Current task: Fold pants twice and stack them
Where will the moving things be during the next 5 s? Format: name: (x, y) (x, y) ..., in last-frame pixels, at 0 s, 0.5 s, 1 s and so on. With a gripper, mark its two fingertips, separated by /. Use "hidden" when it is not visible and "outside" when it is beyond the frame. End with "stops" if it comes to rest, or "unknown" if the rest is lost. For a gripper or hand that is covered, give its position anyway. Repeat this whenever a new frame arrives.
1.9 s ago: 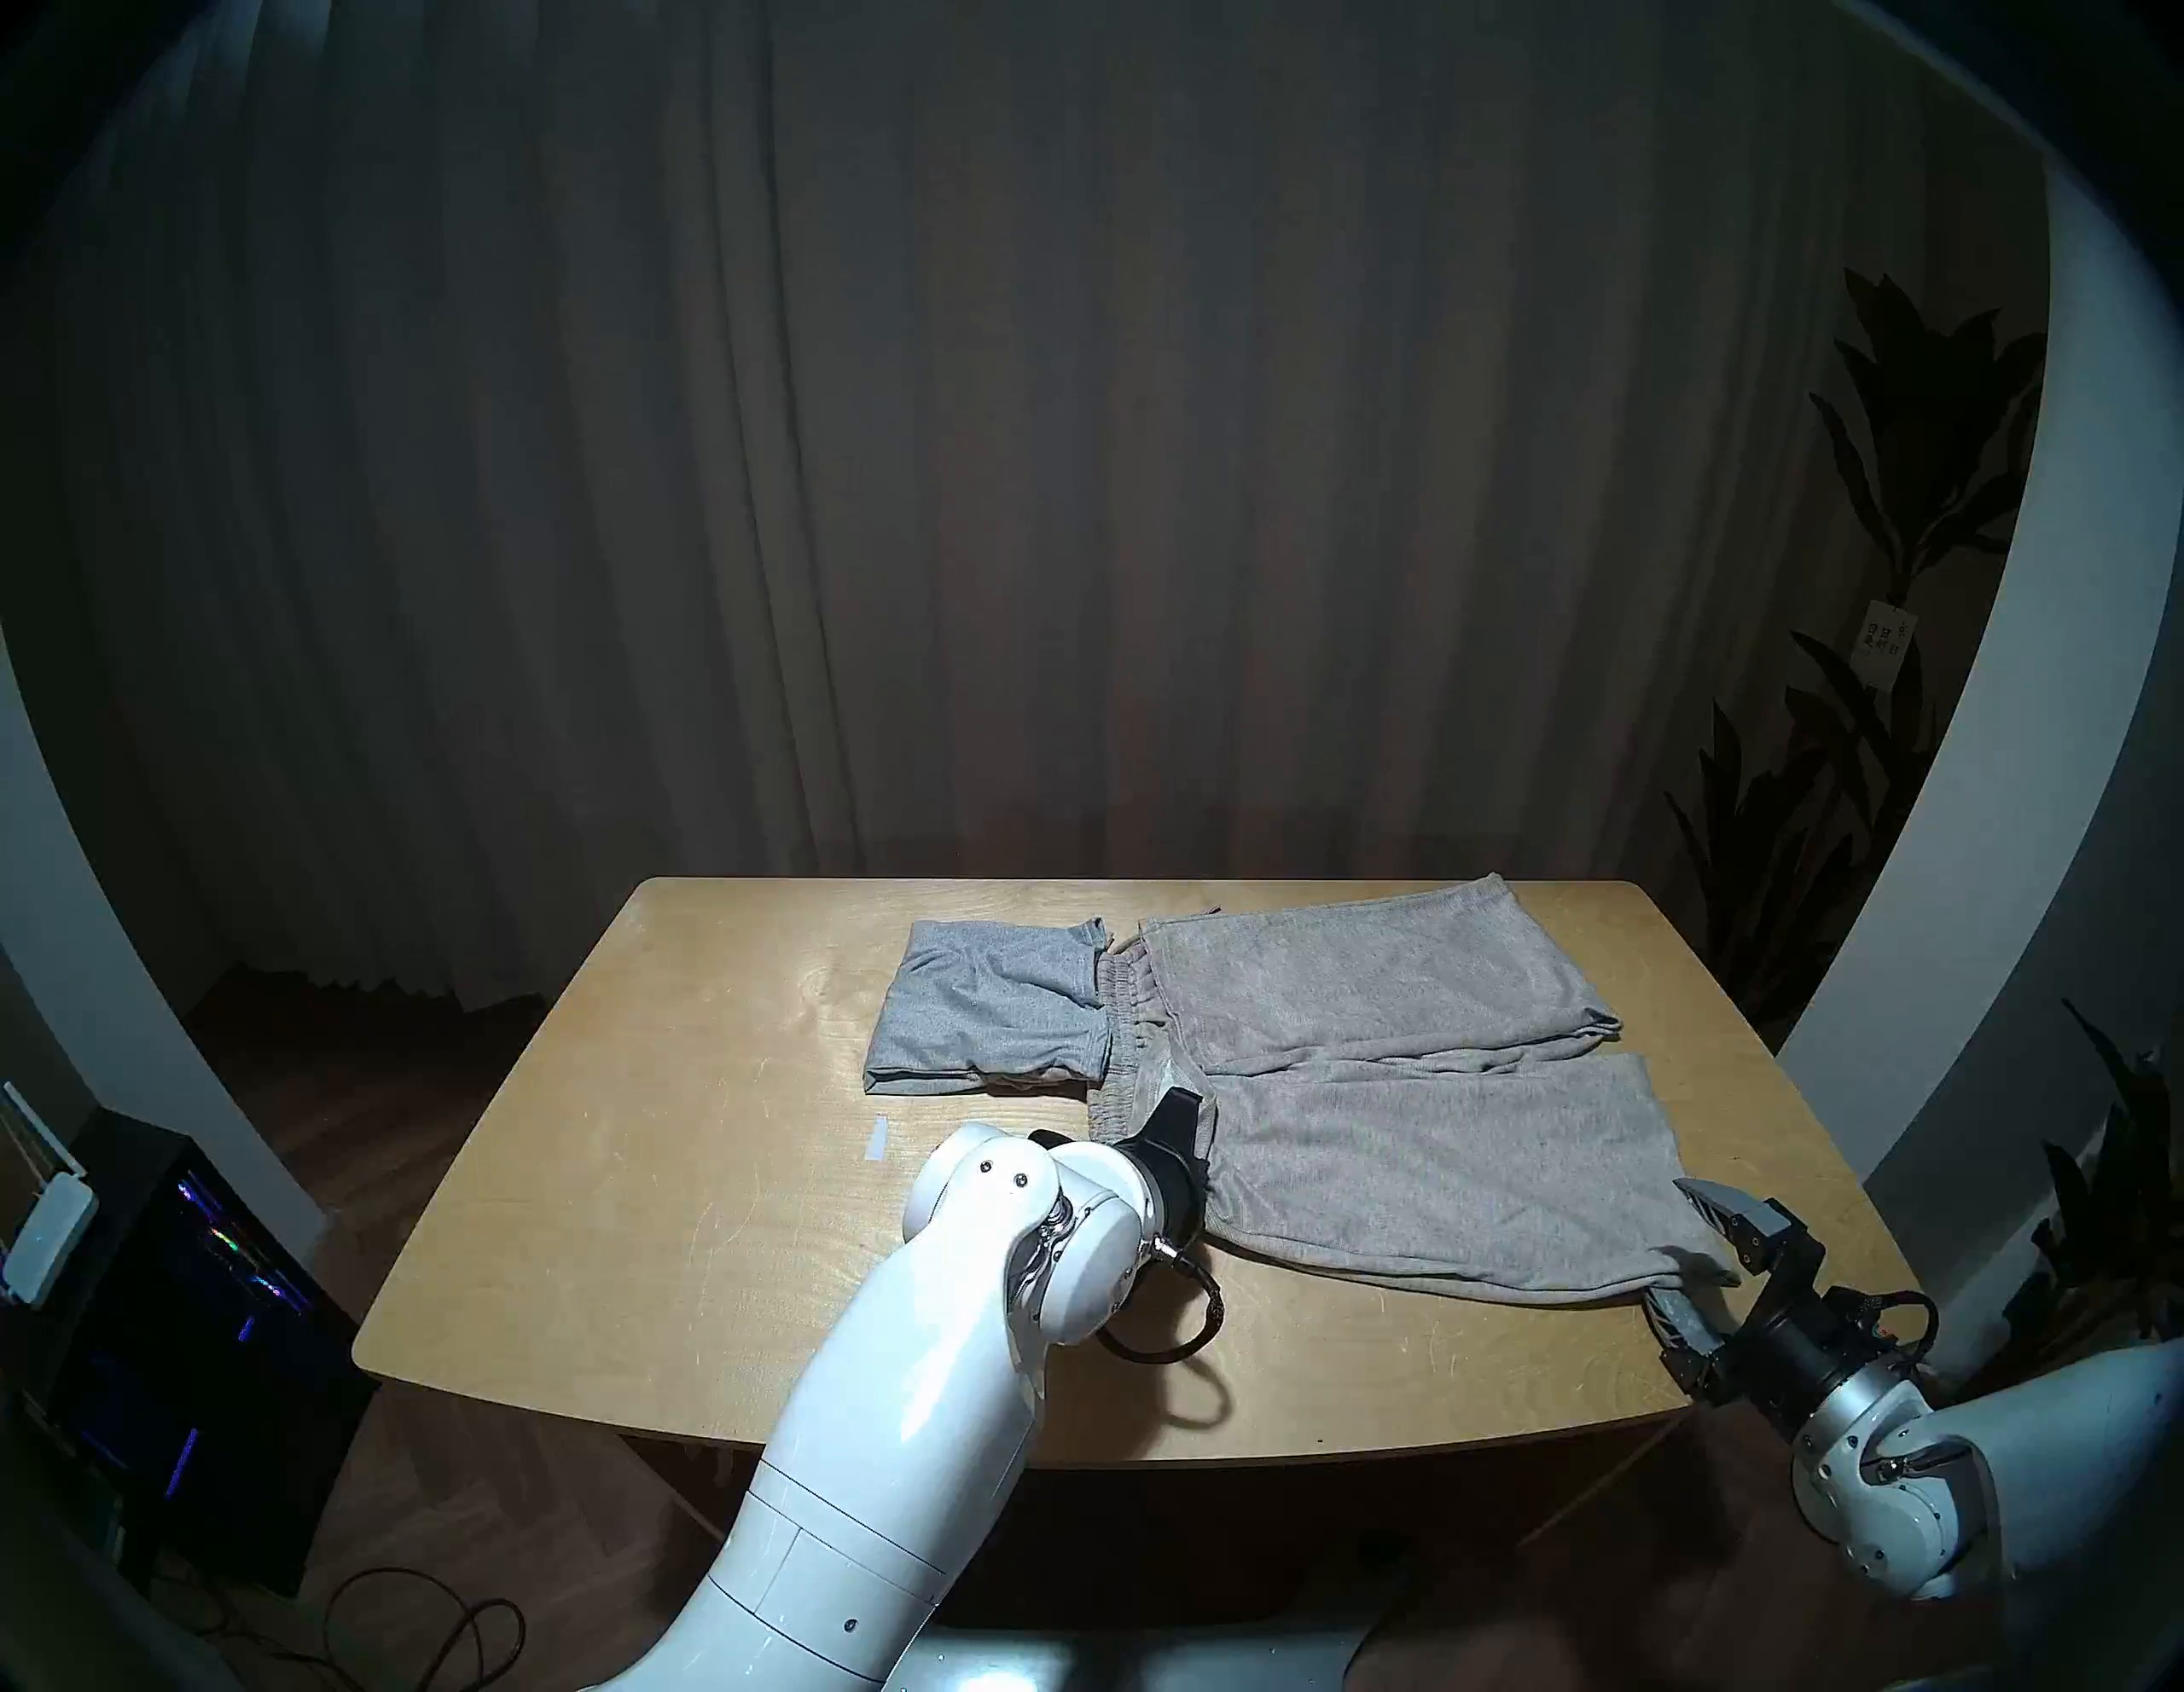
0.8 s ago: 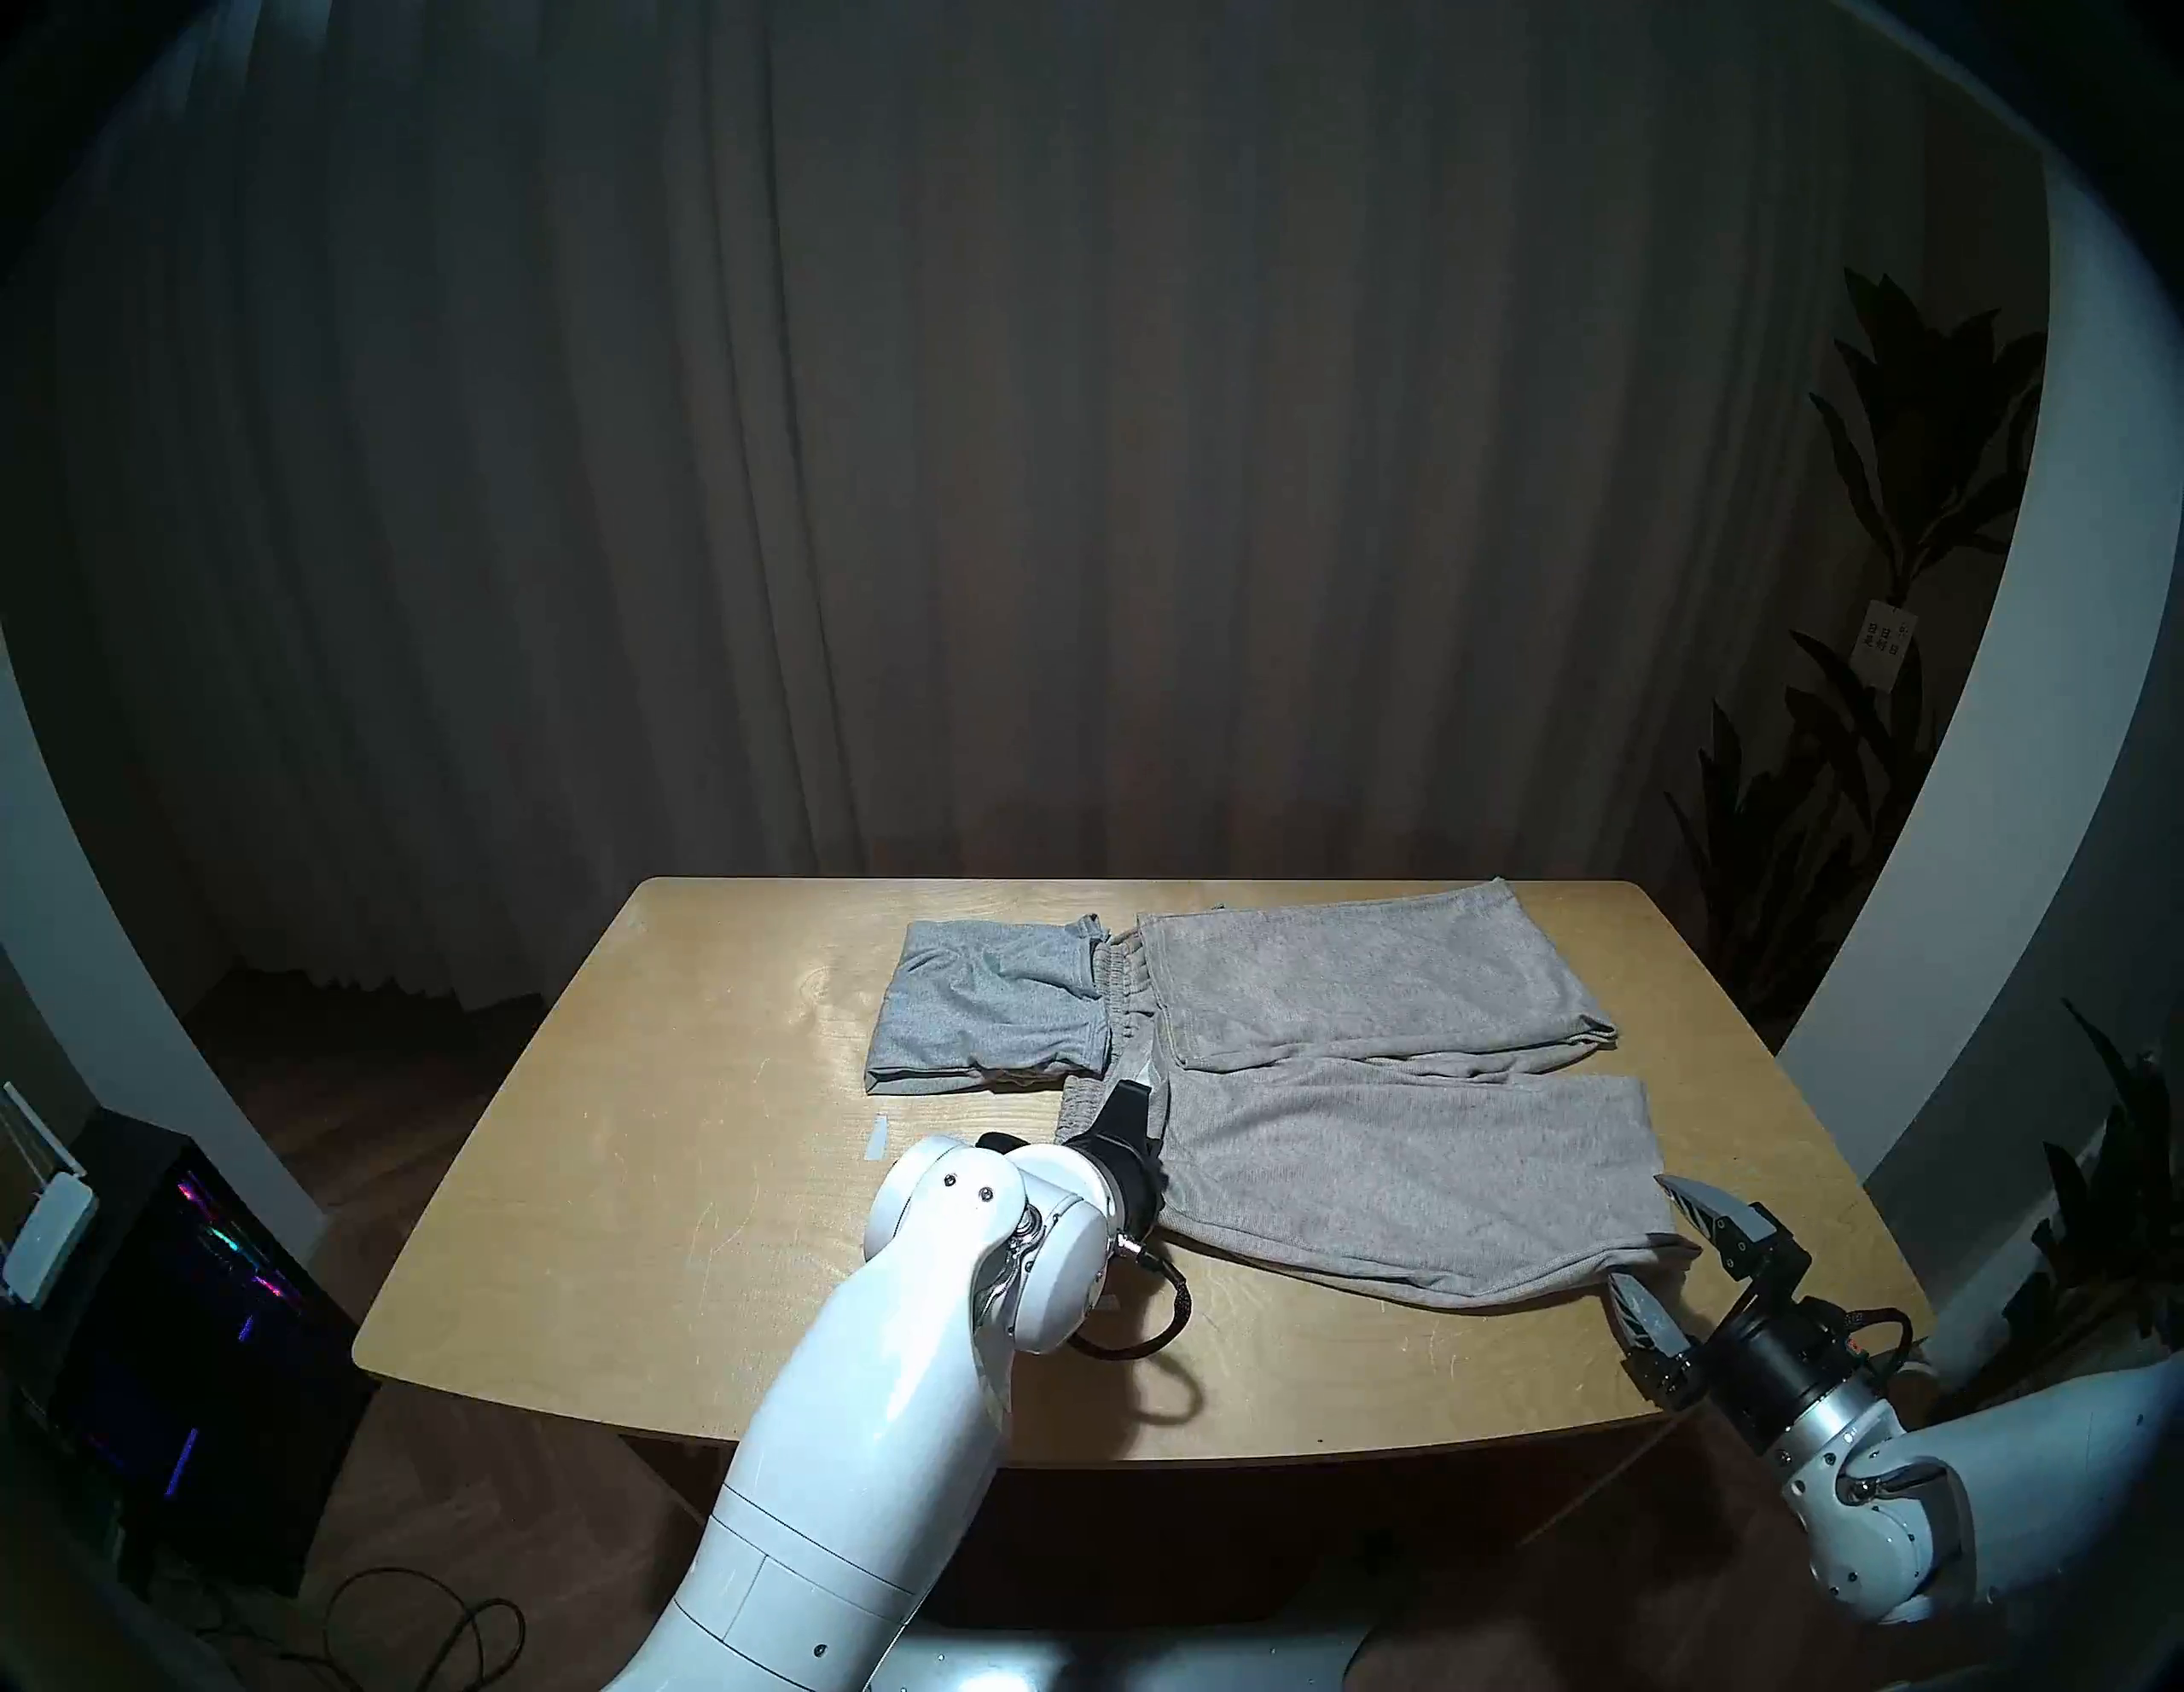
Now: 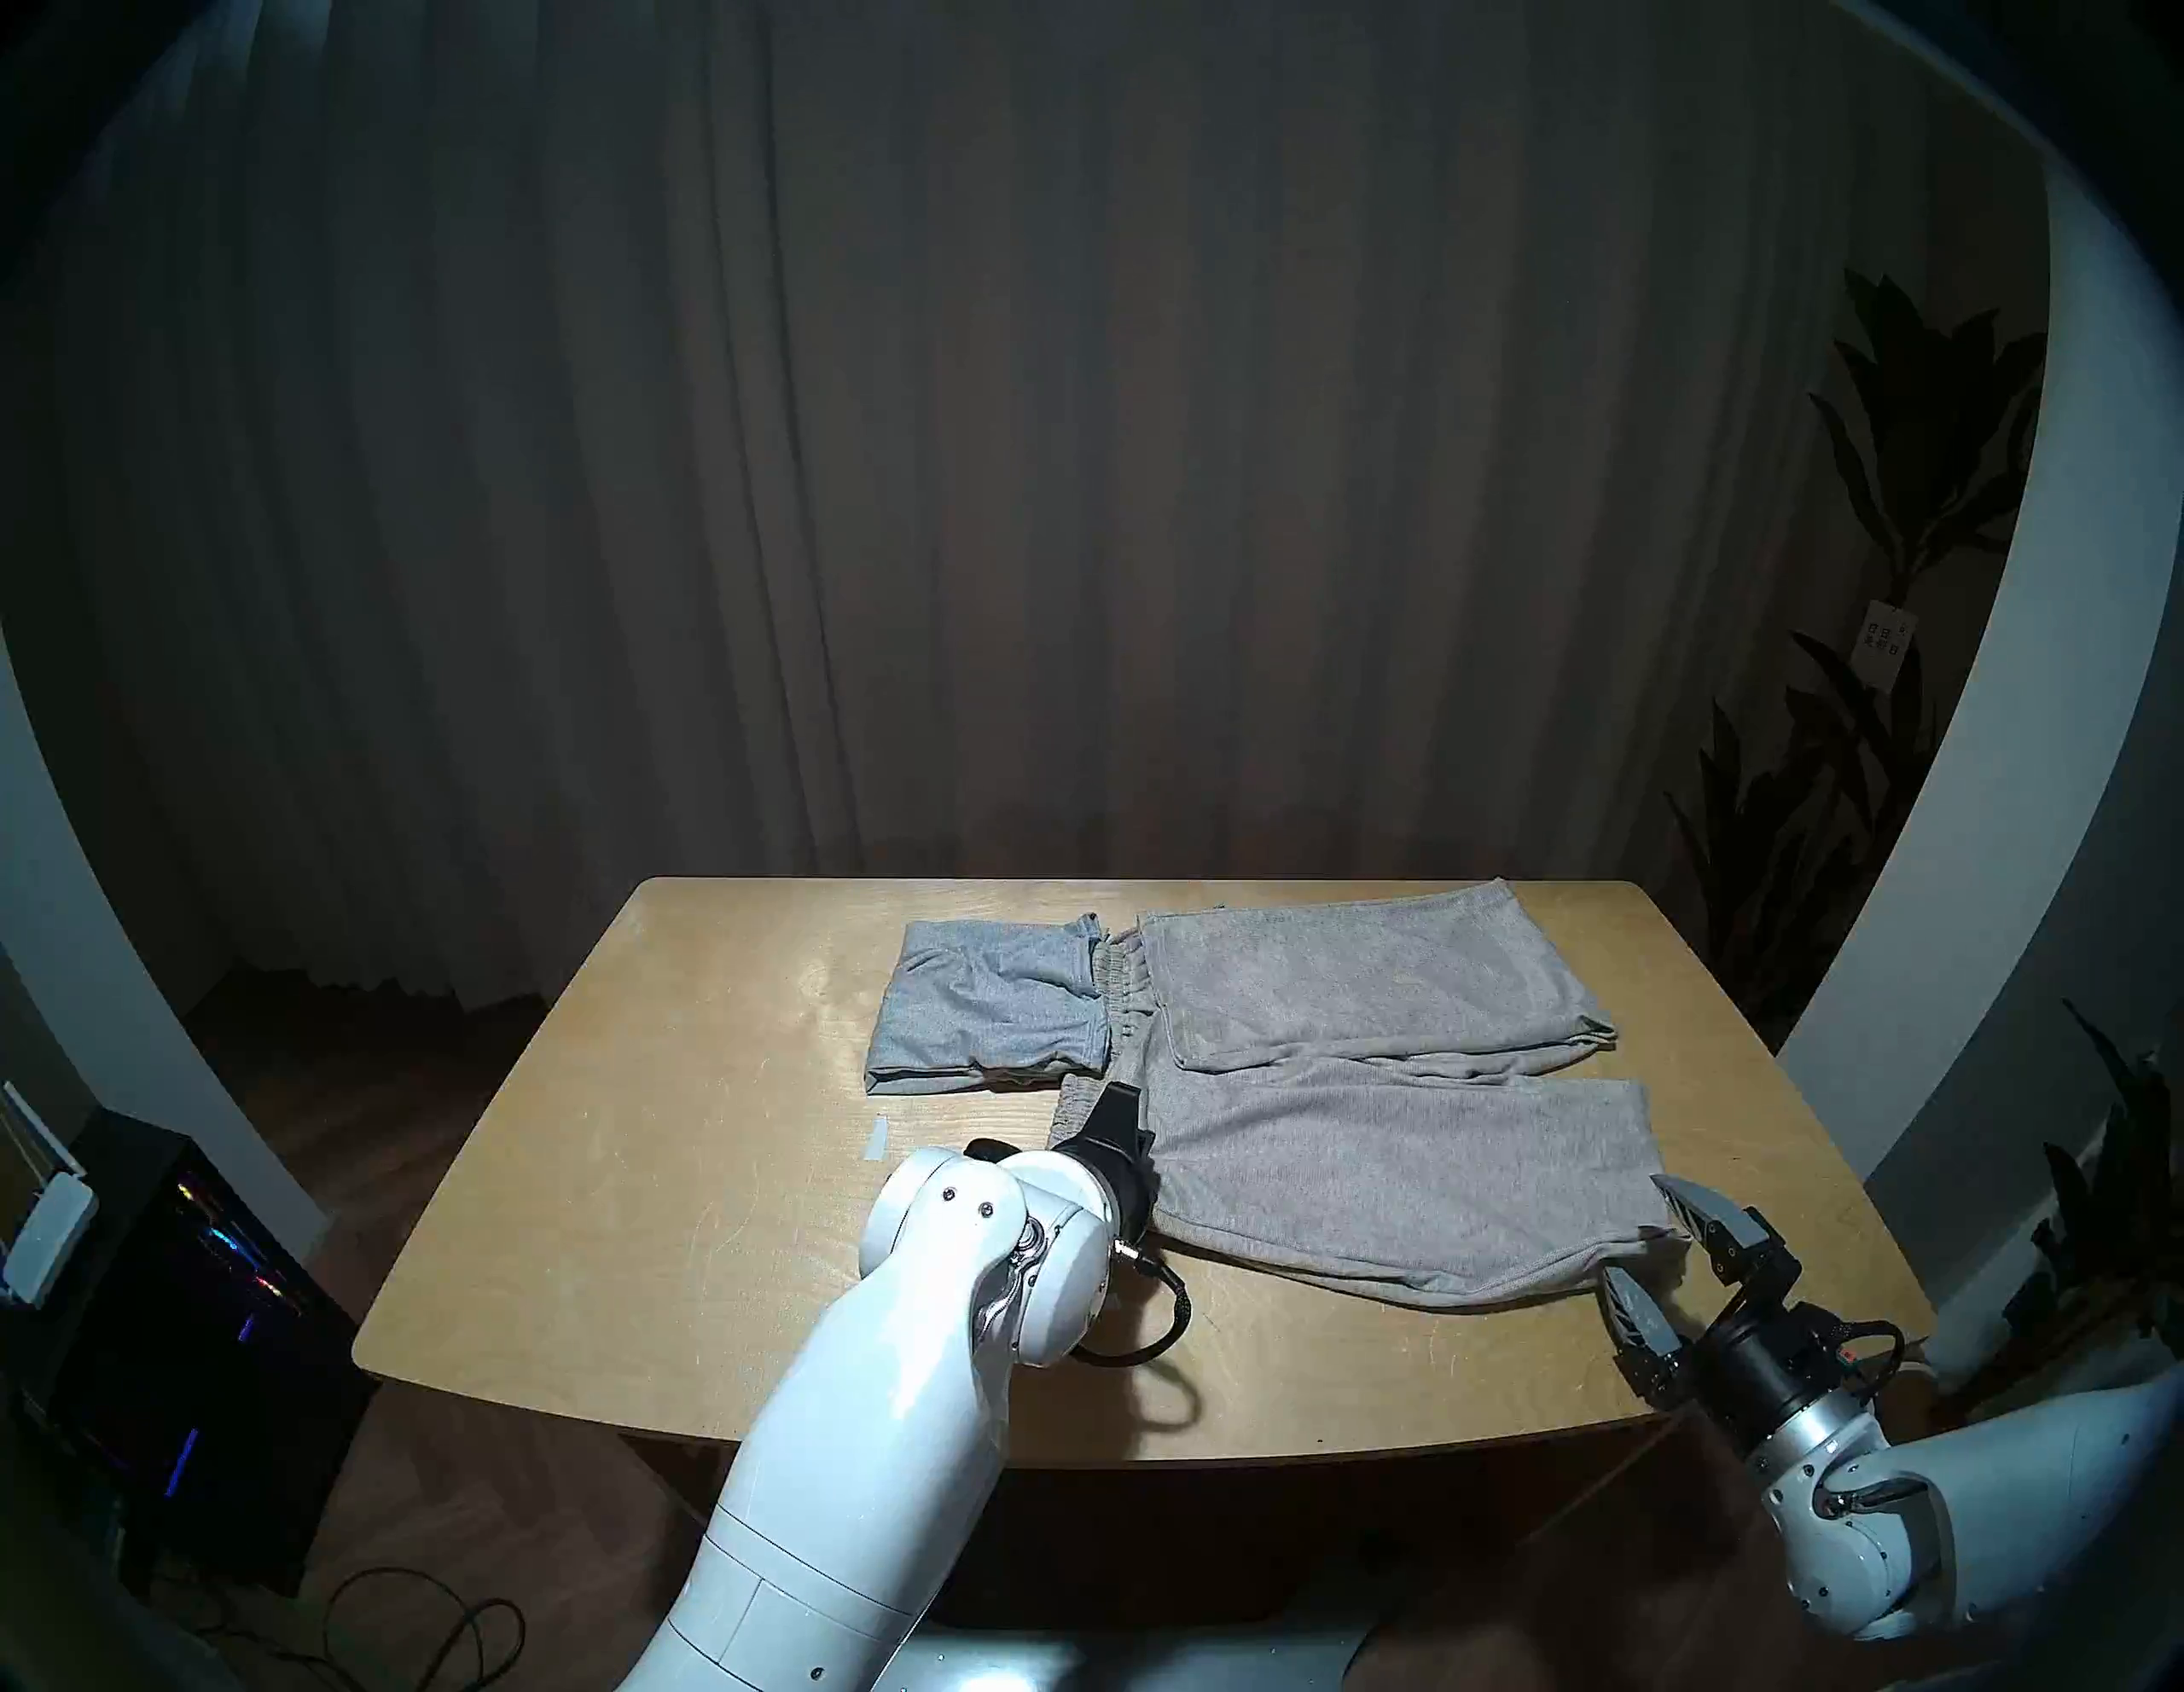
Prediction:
robot's left gripper: (1132, 1189)/(1143, 1155) (1127, 1196)/(1156, 1103) (1126, 1196)/(1155, 1103) (1122, 1195)/(1151, 1102) (1113, 1192)/(1141, 1099) (1097, 1187)/(1123, 1094) stops
robot's right gripper: (1600, 1252)/(1647, 1178) (1600, 1244)/(1646, 1173) (1615, 1238)/(1653, 1168) (1606, 1250)/(1641, 1180) (1565, 1299)/(1601, 1225) (1569, 1323)/(1599, 1249) (1598, 1325)/(1622, 1249) (1615, 1363)/(1630, 1284) (1618, 1367)/(1629, 1288) (1619, 1353)/(1627, 1272) (1633, 1324)/(1637, 1243)

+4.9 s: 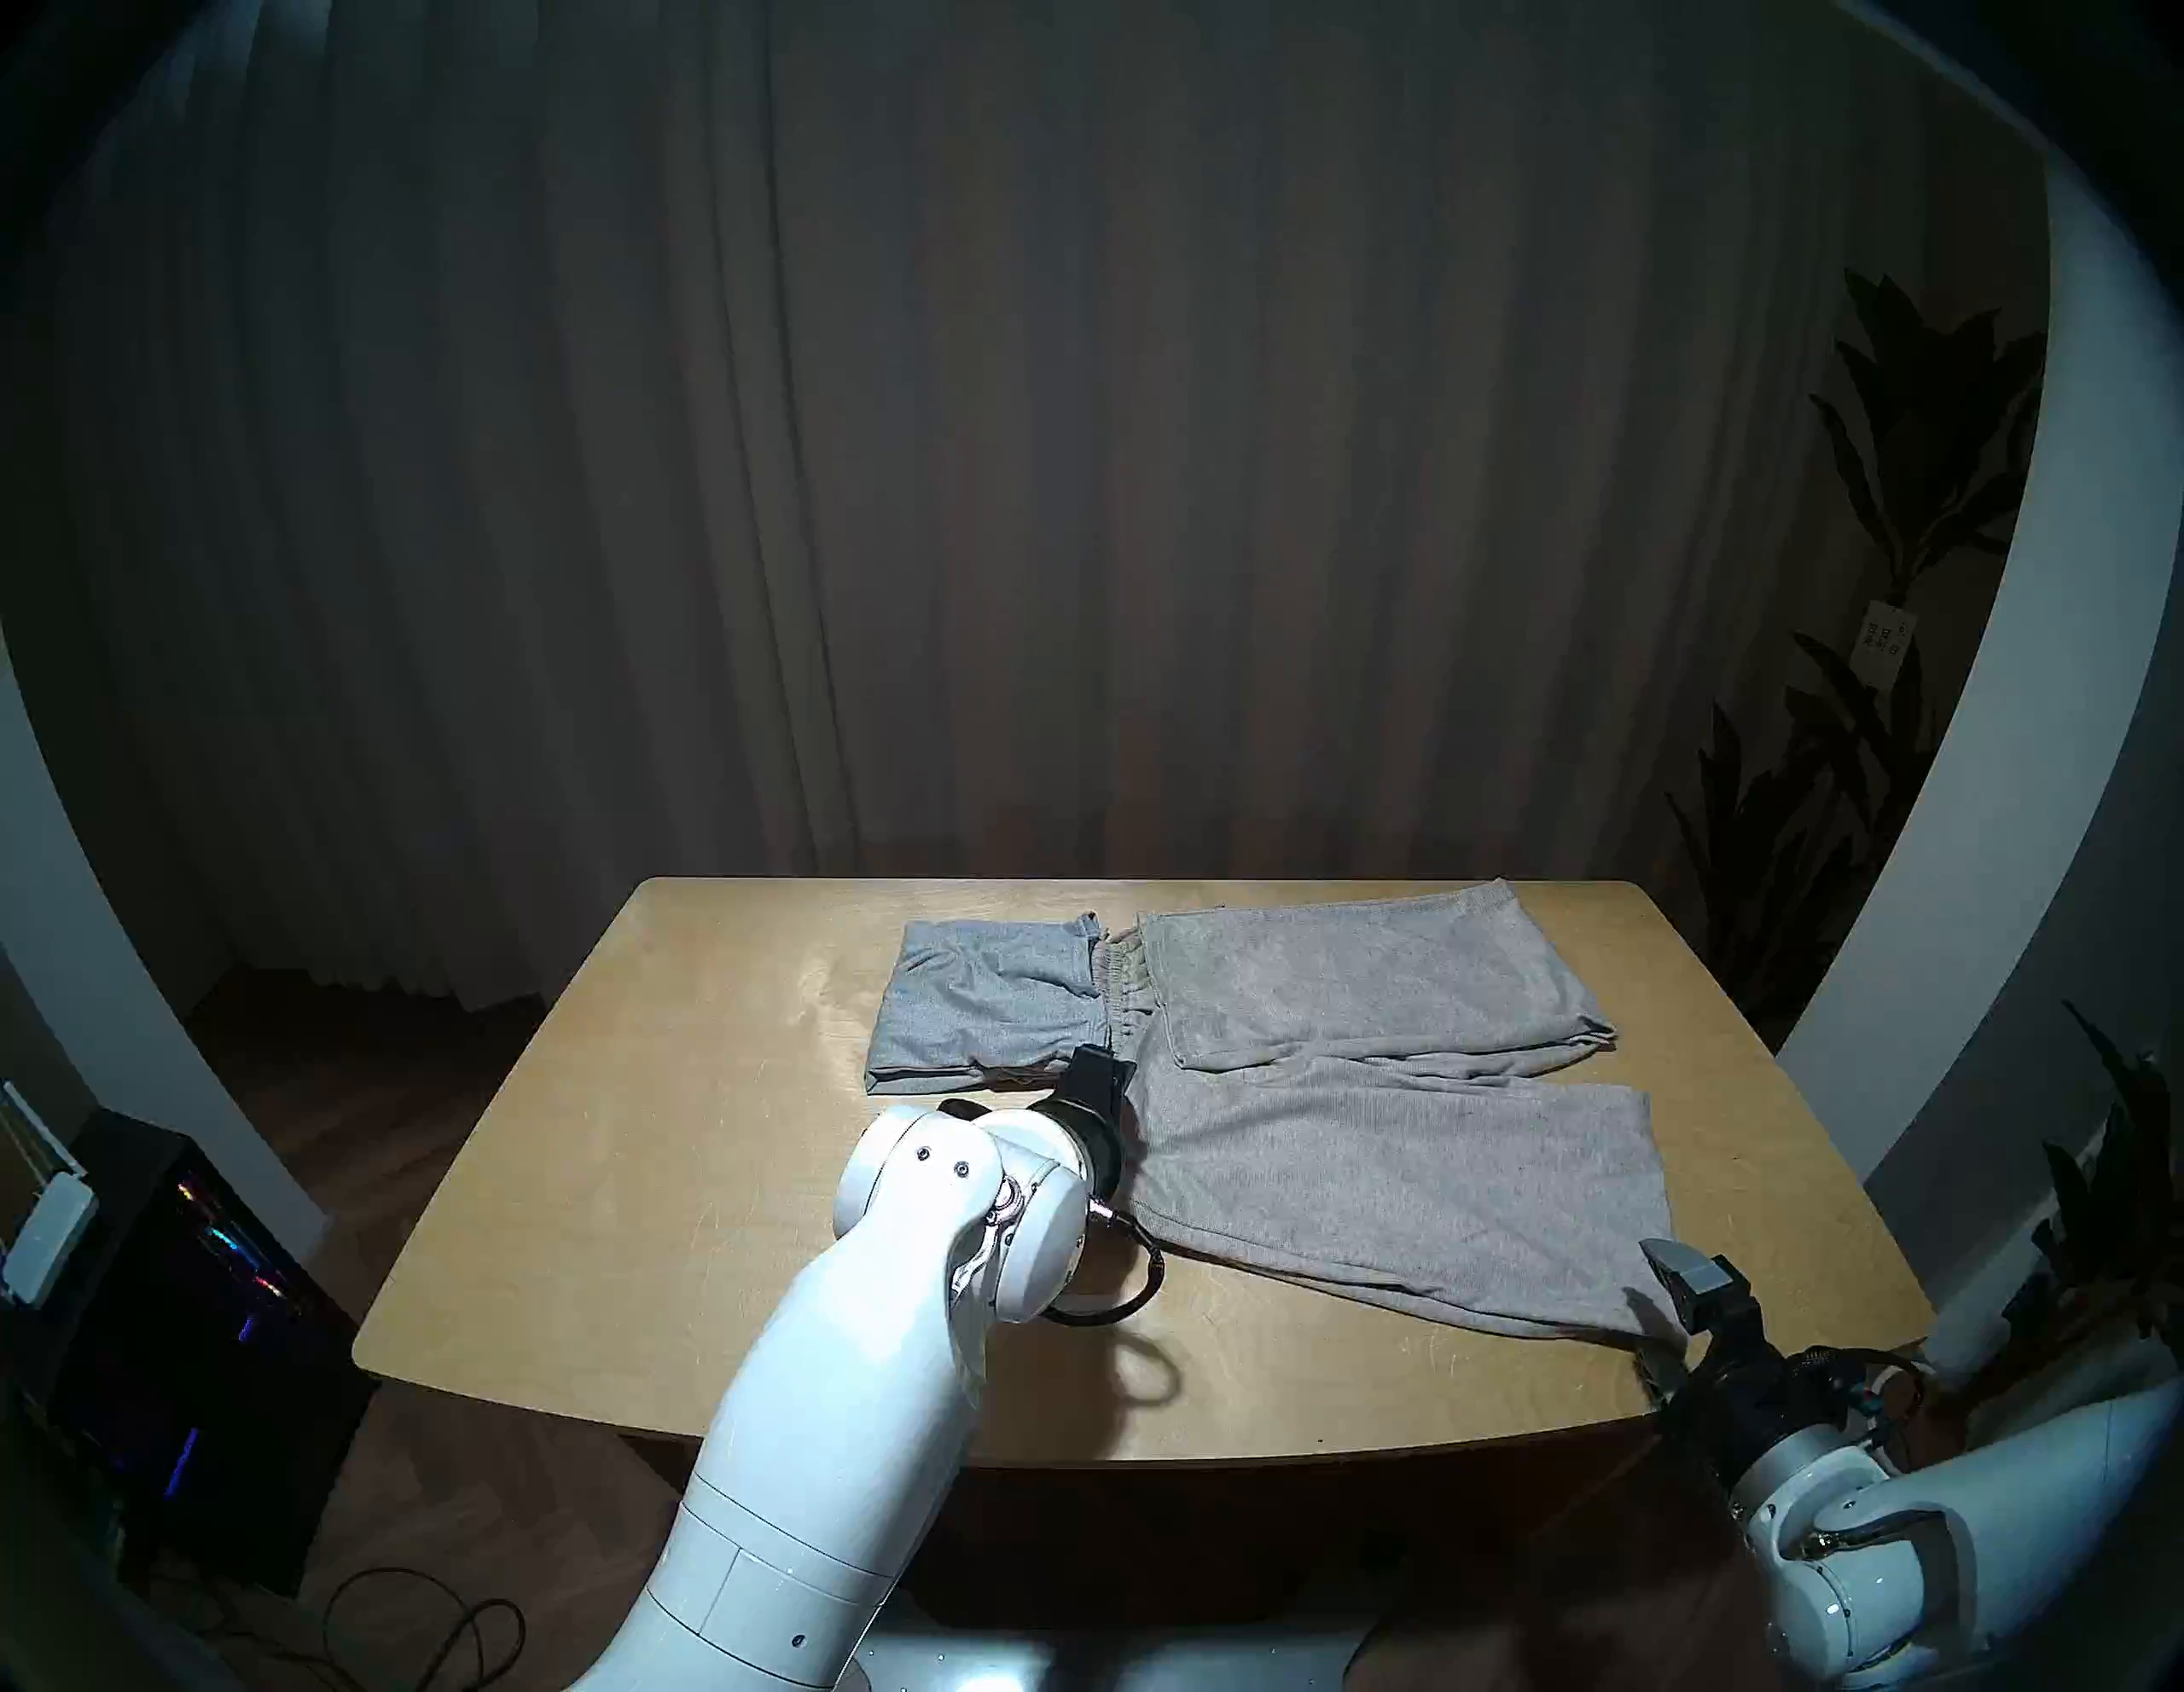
beige-grey pants: (1382, 1112) (1386, 1110) (1391, 1107) (1398, 1097) (1395, 1073) (1394, 1051) (1404, 1037) (1413, 1023) (1403, 1023) stops
robot's left gripper: (1092, 1184)/(1123, 1090) (1102, 1190)/(1134, 1099) (1129, 1167)/(1135, 1150) (1151, 1169)/(1153, 1166) (1153, 1121)/(1154, 1118) (1157, 1079)/(1158, 1076) (1182, 1059)/(1184, 1057) (1203, 1055)/(1204, 1052) (1198, 1034)/(1199, 1031) (1182, 995)/(1183, 992) (1181, 977)/(1182, 974)
robot's right gripper: (1633, 1324)/(1637, 1243) (1634, 1329)/(1635, 1249) (1654, 1337)/(1652, 1307) (1675, 1300)/(1675, 1297) (1675, 1262)/(1674, 1259) (1677, 1167)/(1677, 1164) (1714, 1061)/(1714, 1058) (1737, 1019)/(1737, 1016) (1719, 1009)/(1720, 1006) (1681, 993)/(1683, 991) (1648, 991)/(1650, 989)

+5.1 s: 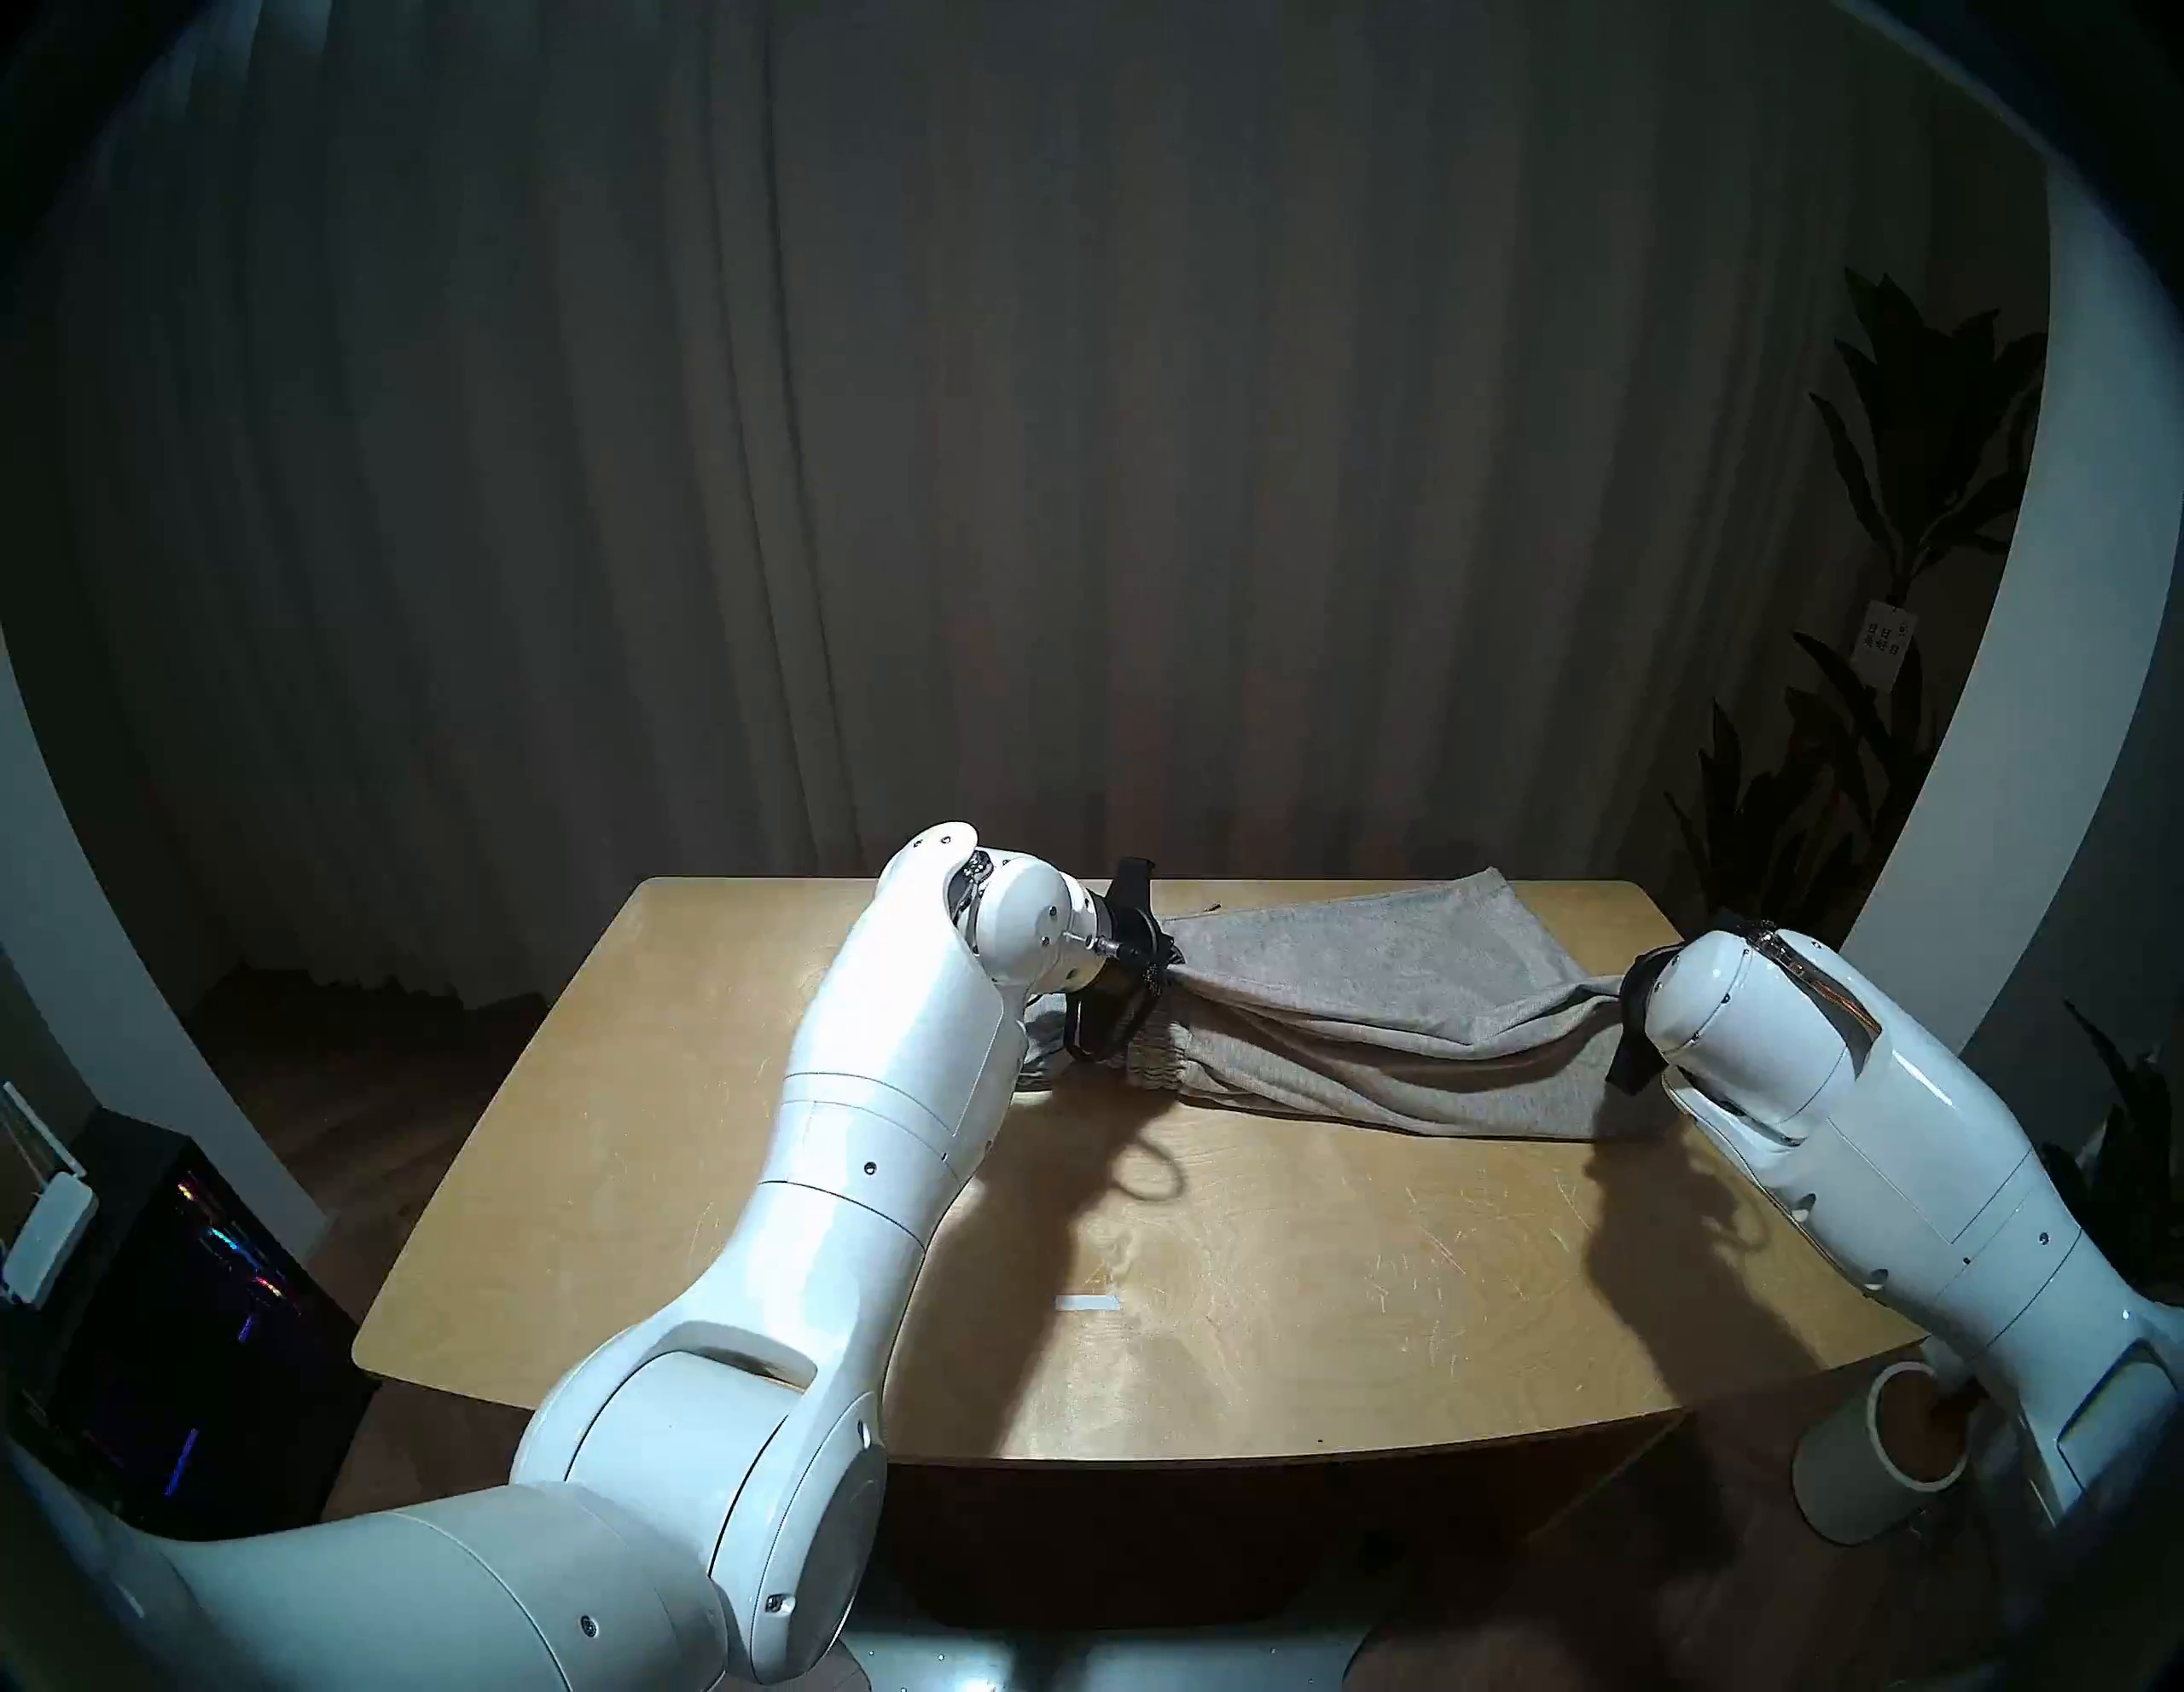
beige-grey pants: (1392, 1017) (1384, 1009) (1375, 1003) (1363, 988) (1355, 979) stops
robot's left gripper: (1183, 975)/(1184, 972) (1195, 961)/(1196, 958) (1193, 951)/(1194, 948) (1182, 920)/(1182, 918) (1177, 906)/(1177, 904) (1173, 896)/(1173, 893) (1166, 881)/(1166, 878) (1162, 889)/(1162, 887) (1161, 902)/(1159, 886) (1161, 923)/(1149, 853) (1160, 913)/(1149, 836)
robot's right gripper: (1643, 987)/(1645, 985) (1630, 951)/(1633, 949) (1602, 923)/(1604, 921) (1578, 879)/(1579, 876) (1580, 864)/(1581, 862) (1564, 833)/(1566, 830) (1551, 824)/(1552, 821) (1539, 838)/(1540, 835) (1533, 855)/(1534, 853) stops

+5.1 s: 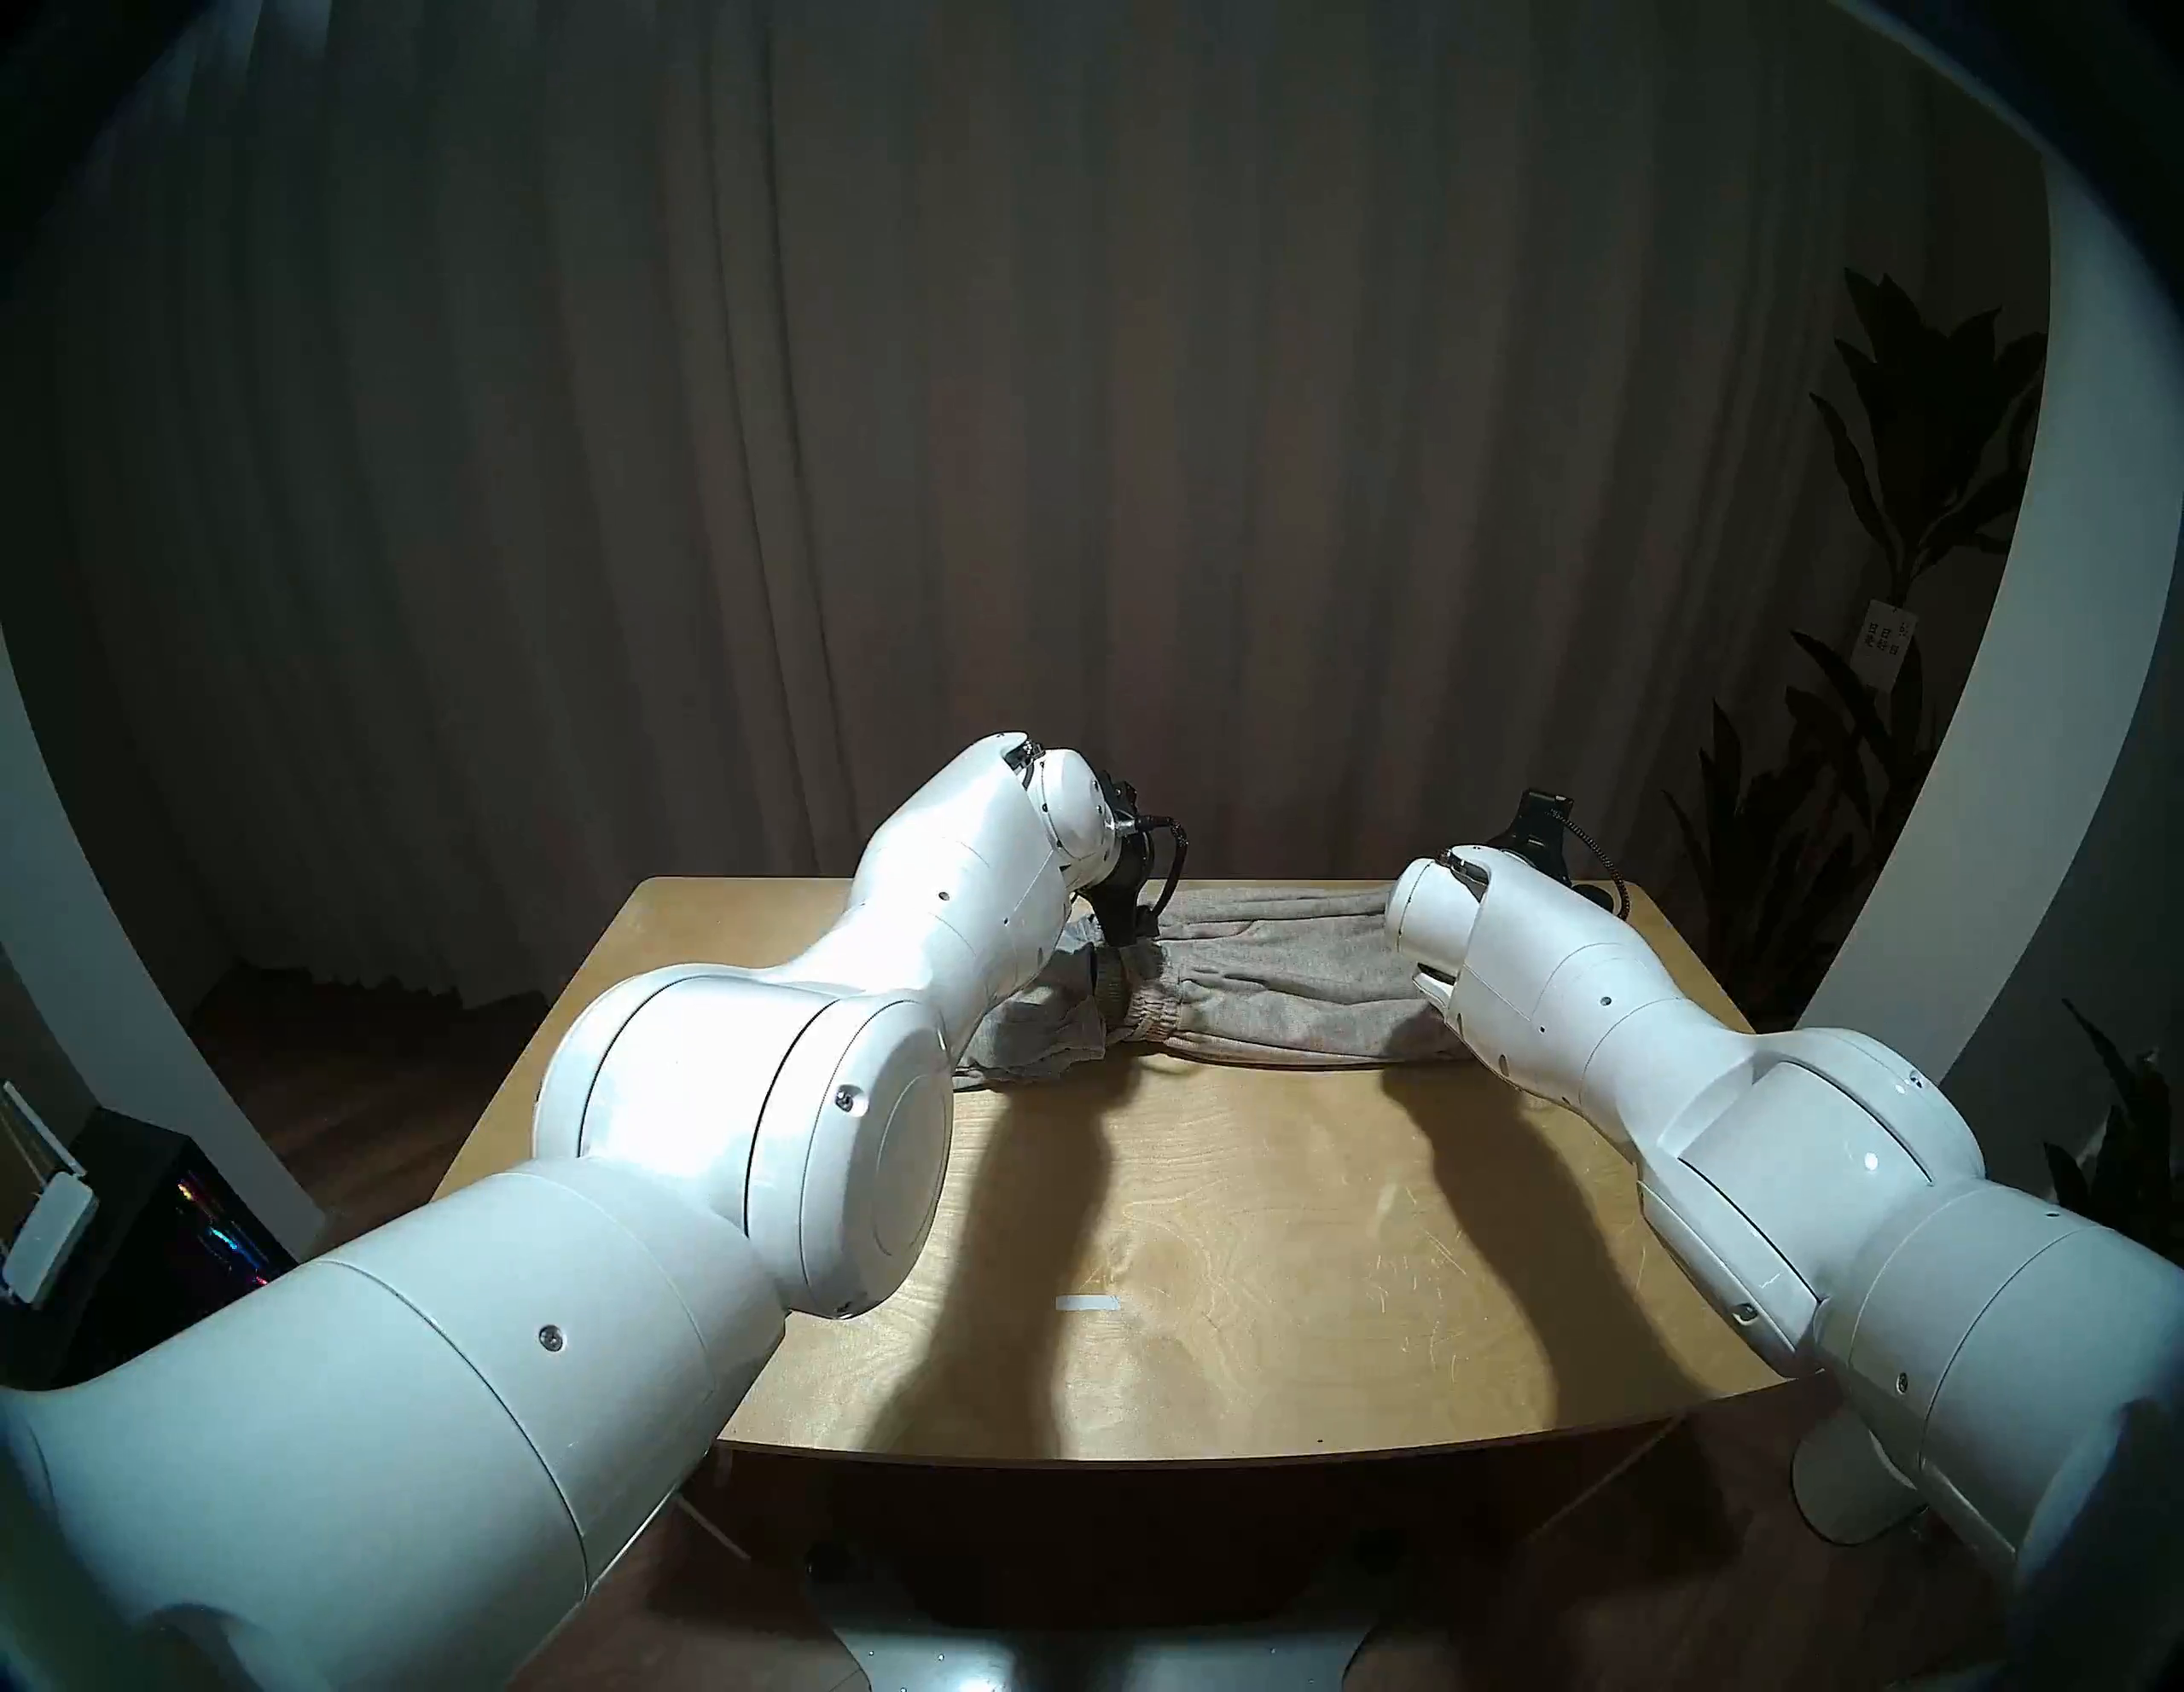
robot's left gripper: (1159, 911)/(1148, 834) (1160, 886)/(1151, 807) (1124, 774)/(1133, 690) (1028, 760)/(1044, 679) (939, 773)/(957, 694) (866, 868)/(886, 792) (831, 880)/(853, 805) (822, 855)/(840, 778) (821, 846)/(834, 768) (819, 858)/(828, 778) (816, 861)/(821, 781)
robot's right gripper: (1542, 858)/(1547, 842) (1524, 844)/(1557, 769) (1499, 777)/(1543, 705) (1492, 770)/(1520, 694) (1482, 752)/(1507, 676) (1508, 844)/(1522, 769) (1563, 784)/(1577, 708) (1537, 820)/(1543, 744) (1523, 866)/(1520, 791) (1527, 878)/(1518, 803) (1518, 947)/(1501, 872)

